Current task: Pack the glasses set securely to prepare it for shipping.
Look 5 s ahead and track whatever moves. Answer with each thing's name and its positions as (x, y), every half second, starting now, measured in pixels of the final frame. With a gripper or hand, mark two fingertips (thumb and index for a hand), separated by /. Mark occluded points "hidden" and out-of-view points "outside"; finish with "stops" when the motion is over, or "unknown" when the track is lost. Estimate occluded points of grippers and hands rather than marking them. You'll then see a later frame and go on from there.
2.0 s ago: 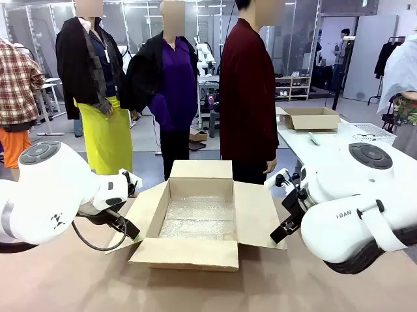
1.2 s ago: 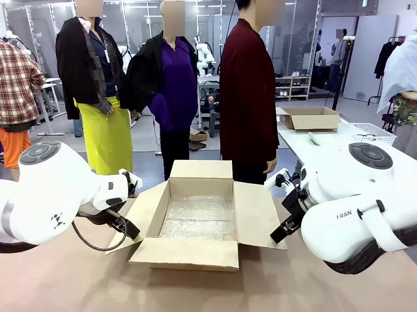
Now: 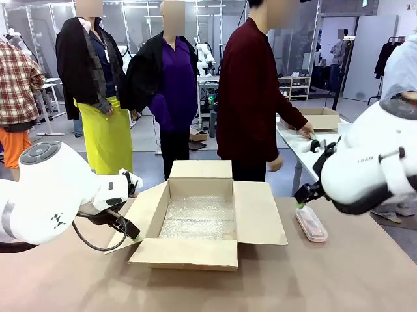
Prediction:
pink glasses case: (311, 224) (311, 224) (311, 224) (311, 224) (311, 224) (311, 224) (313, 224) (315, 213) (315, 191) (290, 179) (265, 182)
green glasses case: (313, 138) (309, 125) (304, 123) (305, 124) (308, 122) (306, 121) (307, 116) (308, 112) hidden hidden hidden
hand on the left: (309, 137)/(315, 136) (299, 117)/(301, 123) outside outside (296, 120)/(299, 125) (299, 120)/(302, 125) outside outside outside outside outside
hand on the right: (280, 166)/(272, 171) outside outside outside (343, 106)/(339, 112) (320, 115)/(315, 120) (311, 112)/(308, 117) (310, 108)/(308, 114) outside outside outside
robot's right gripper: (328, 199)/(301, 204) (336, 196)/(308, 198) (331, 208)/(304, 210) (329, 220)/(302, 221) (328, 222)/(302, 223) (319, 225)/(301, 225) (314, 226)/(305, 226) (320, 220)/(303, 220) (319, 189)/(302, 191) (299, 176)/(284, 182) (259, 184)/(251, 196)

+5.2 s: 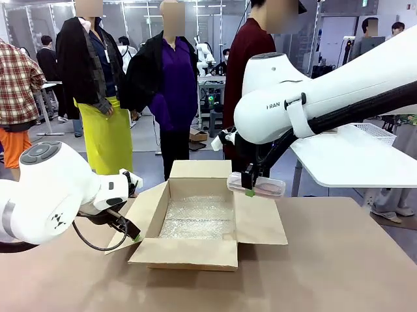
pink glasses case: (256, 185) (242, 186) (222, 190) (208, 197) (206, 205) (207, 208) stops
green glasses case: hidden hidden (304, 136) hidden hidden hidden hidden (314, 211) (312, 220) stops
hand on the right: outside outside outside outside (290, 117)/(288, 121) (292, 140)/(294, 142) (296, 177)/(304, 178) (299, 209)/(312, 210) (299, 212)/(316, 216) (300, 195)/(308, 196) (298, 174)/(291, 177)
robot's right gripper: (257, 183)/(249, 195) (256, 184)/(248, 196) (220, 188)/(215, 200) (208, 192)/(206, 205) (206, 202)/(205, 215) (204, 198)/(203, 215) (205, 196)/(203, 214) (205, 196)/(203, 214) (205, 196)/(203, 214) (204, 181)/(200, 199) (245, 174)/(234, 191)

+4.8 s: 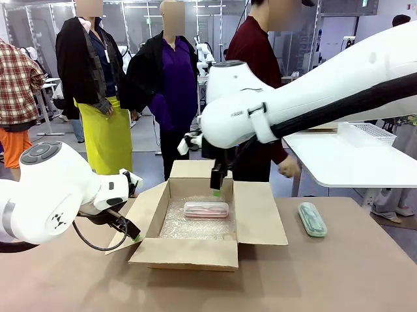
open cardboard box: (309, 119) hidden (309, 119) (309, 119) (309, 119) (308, 115) (311, 106) (318, 101) (323, 100) (319, 122) (320, 127)
hand on the left: outside outside outside outside outside outside (281, 97)/(285, 99) outside outside (302, 105)/(308, 105) (306, 106)/(311, 106)
hand on the right: (298, 174)/(291, 177) outside (280, 156)/(273, 160) (281, 157)/(274, 160) (285, 153)/(279, 156) (286, 151)/(279, 155) (294, 144)/(288, 148) (311, 132)/(306, 138) (325, 123)/(321, 130) (328, 122)/(324, 129) (328, 124)/(324, 133)
robot's right gripper: (227, 176)/(219, 194) (278, 174)/(261, 191) (347, 184)/(321, 195) (376, 195)/(348, 197) (377, 197)/(349, 196) (378, 198)/(351, 197) (376, 186)/(348, 184) (367, 189)/(337, 184) (337, 193)/(310, 190) (333, 205)/(307, 203) (328, 209)/(302, 208)

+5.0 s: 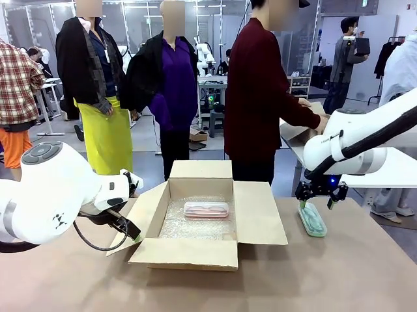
green glasses case: (312, 220) (312, 220) (312, 220) (314, 220) (315, 218) (317, 201) (318, 183) (284, 185) (261, 204) (260, 204) (251, 201)
bubble wrap sheet: hidden hidden hidden hidden hidden hidden (314, 73) (323, 68) (327, 68) (336, 70) (334, 60)
hand on the left: (306, 106)/(311, 106) (306, 107)/(312, 108) (311, 102)/(317, 98) outside outside (296, 110)/(301, 111) (295, 103)/(299, 107) outside outside outside (315, 44)/(317, 38)
hand on the right: (328, 124)/(324, 133) (324, 132)/(320, 140) outside outside outside outside (340, 43)/(347, 43) (337, 38)/(341, 41) (327, 35)/(332, 36) (351, 42)/(357, 42) (347, 40)/(353, 40)
robot's right gripper: (328, 209)/(302, 208) (327, 215)/(302, 214) (325, 220)/(301, 219) (317, 221)/(305, 221) (317, 219)/(307, 219) (322, 193)/(304, 195) (319, 180)/(302, 184) (280, 185)/(270, 195) (258, 202)/(251, 213) (257, 201)/(250, 213) (247, 198)/(241, 211)

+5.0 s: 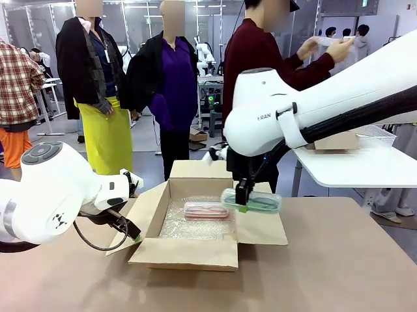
green glasses case: (251, 201) (226, 204) (206, 208) (203, 215) (203, 223) (203, 230) stops
bubble wrap sheet: (334, 60) hidden hidden hidden hidden (314, 73) hidden hidden hidden hidden hidden
hand on the left: (315, 44)/(317, 38) outside outside outside outside (298, 57)/(302, 53) outside outside outside outside outside
hand on the right: (347, 40)/(353, 40) outside outside (299, 96)/(302, 99) (312, 77)/(316, 80) (325, 57)/(330, 60) outside outside outside outside outside
robot's right gripper: (247, 198)/(241, 211) (218, 200)/(215, 214) (201, 206)/(199, 219) (200, 213)/(198, 226) (202, 214)/(199, 231) (202, 211)/(199, 229) (203, 211)/(199, 229) (202, 211)/(199, 229) (202, 210)/(199, 228) (217, 189)/(208, 203) (264, 186)/(248, 194)

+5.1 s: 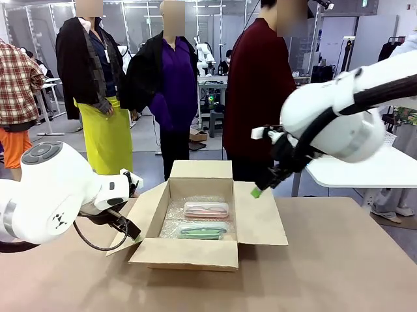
hand on the right: outside (338, 124)/(344, 122) (339, 118)/(346, 116) outside outside outside outside (255, 164)/(252, 170) (264, 167)/(258, 171) (269, 170)/(262, 172) (274, 170)/(265, 172)
robot's left gripper: (137, 238)/(117, 224) (137, 238)/(117, 224) (137, 238)/(117, 224) (137, 238)/(117, 224) (134, 231)/(112, 220) (127, 208)/(106, 209) (120, 207)/(100, 211) (118, 206)/(99, 213) (116, 201)/(103, 215) (115, 203)/(109, 221) (120, 206)/(115, 225)
robot's right gripper: (272, 189)/(255, 196) (315, 215)/(296, 219) (332, 214)/(315, 220) stops

